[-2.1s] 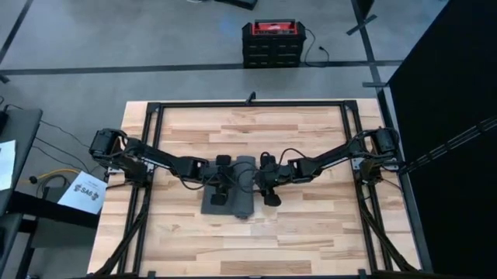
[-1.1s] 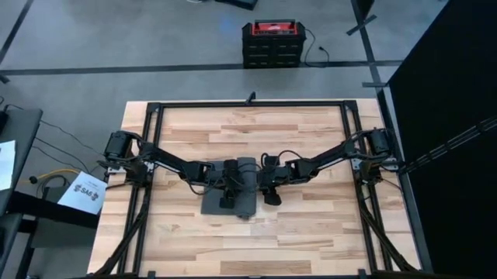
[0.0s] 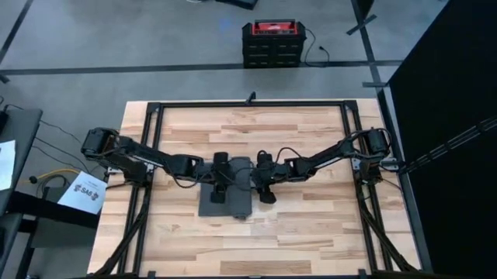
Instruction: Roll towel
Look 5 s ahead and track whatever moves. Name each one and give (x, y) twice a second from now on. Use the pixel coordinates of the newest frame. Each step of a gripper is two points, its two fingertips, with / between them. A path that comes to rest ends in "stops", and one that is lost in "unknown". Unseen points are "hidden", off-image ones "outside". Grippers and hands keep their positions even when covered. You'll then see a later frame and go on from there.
dark grey towel: (227, 188) (221, 188) (223, 189) (228, 189) (244, 188) (257, 186) (255, 185) (257, 185) (254, 185) stops
left gripper: (233, 181)/(232, 190) (220, 180)/(219, 189) (220, 183)/(220, 191) (229, 186)/(228, 192) (244, 184)/(243, 190) (257, 183)/(256, 189) stops
right gripper: (246, 183)/(247, 188) (241, 183)/(242, 188) (241, 182)/(242, 187) (249, 182)/(250, 187) (273, 179)/(274, 184) (276, 180)/(276, 184) (273, 177)/(273, 181) (280, 182)/(280, 187) (271, 181)/(272, 186) (269, 179)/(269, 184) (267, 178)/(268, 183)

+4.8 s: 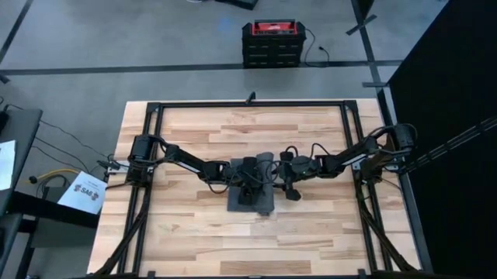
left gripper: (255, 181)/(254, 188) (253, 180)/(252, 186) (251, 179)/(251, 185) (251, 178)/(250, 184) (251, 178)/(251, 184) (251, 176)/(250, 183) (248, 173)/(247, 184) (248, 187)/(246, 198) (248, 197)/(246, 207) (246, 199)/(244, 208) (237, 190)/(237, 200)
right gripper: (269, 179)/(269, 184) (265, 176)/(266, 181) (262, 174)/(263, 178) (261, 173)/(262, 178) (261, 173)/(262, 178) (261, 172)/(262, 178) (258, 170)/(260, 178) (253, 163)/(254, 173) (252, 154)/(255, 163) (248, 159)/(251, 168) (245, 167)/(248, 175)

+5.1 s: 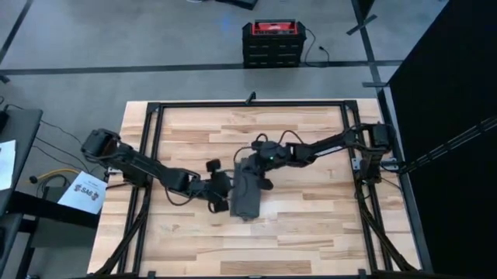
left gripper: (235, 188)/(235, 198) (237, 180)/(240, 191) (240, 176)/(243, 186) (244, 172)/(246, 181) (245, 170)/(247, 178) stops
right gripper: (245, 169)/(248, 177) (241, 173)/(245, 180) (242, 172)/(245, 178) (243, 171)/(245, 177) (244, 172)/(247, 177) (246, 174)/(248, 180) (247, 171)/(249, 177) (246, 174)/(248, 179) (243, 181)/(246, 186) (241, 184)/(244, 189) (243, 175)/(246, 181)

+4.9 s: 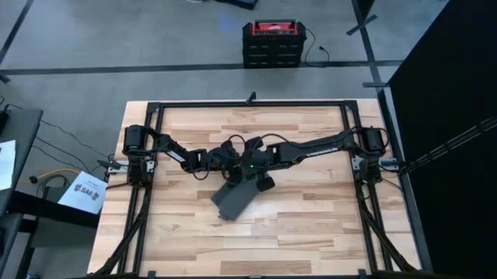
left gripper: (245, 170)/(247, 176) (245, 170)/(247, 176) (243, 169)/(246, 176) (242, 168)/(245, 175) (239, 170)/(242, 178) (231, 176)/(235, 184) (224, 182)/(228, 191) (226, 183)/(229, 191) (226, 183)/(229, 191) (219, 190)/(221, 198) (222, 195)/(225, 204)
right gripper: (242, 174)/(246, 180) (244, 178)/(247, 184) (239, 183)/(242, 189) (235, 188)/(238, 193) (231, 191)/(234, 196) (228, 192)/(231, 197) (224, 193)/(228, 198) (225, 195)/(228, 198) (231, 197)/(235, 201) stops

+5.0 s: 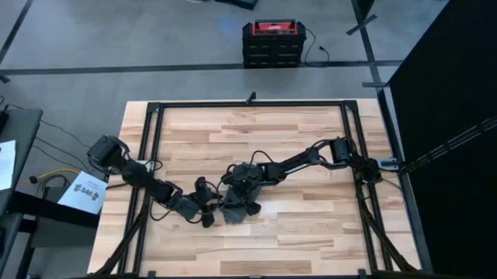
left gripper: (222, 195)/(225, 204) (224, 198)/(227, 204) (222, 197)/(225, 203) (225, 197)/(227, 205) (226, 197)/(228, 206) (226, 197)/(228, 206) (225, 188)/(228, 197) (223, 173)/(225, 180) (221, 170)/(224, 177) (217, 170)/(219, 177) (214, 170)/(217, 177)
right gripper: (231, 196)/(234, 200) (231, 196)/(234, 200) (231, 196)/(234, 200) (232, 197)/(235, 201) (235, 199)/(238, 203) (237, 200)/(240, 204) (238, 189)/(241, 193) (251, 177)/(253, 179) (249, 175)/(251, 177) (240, 183)/(242, 185) (241, 187)/(242, 189)

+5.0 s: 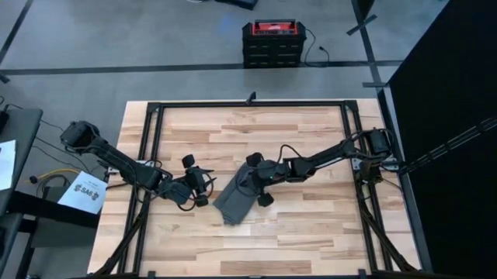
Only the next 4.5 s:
left gripper: (214, 170)/(217, 177) (214, 170)/(216, 177) (214, 170)/(216, 177) (230, 175)/(232, 183) (240, 179)/(242, 186) stops
right gripper: (241, 187)/(242, 189) (240, 185)/(241, 188) (240, 185)/(241, 188) (241, 185)/(243, 188) (244, 184)/(246, 187) (248, 181)/(250, 184) (250, 170)/(252, 174) (253, 170)/(255, 173) (254, 170)/(256, 173) (252, 174)/(253, 177)

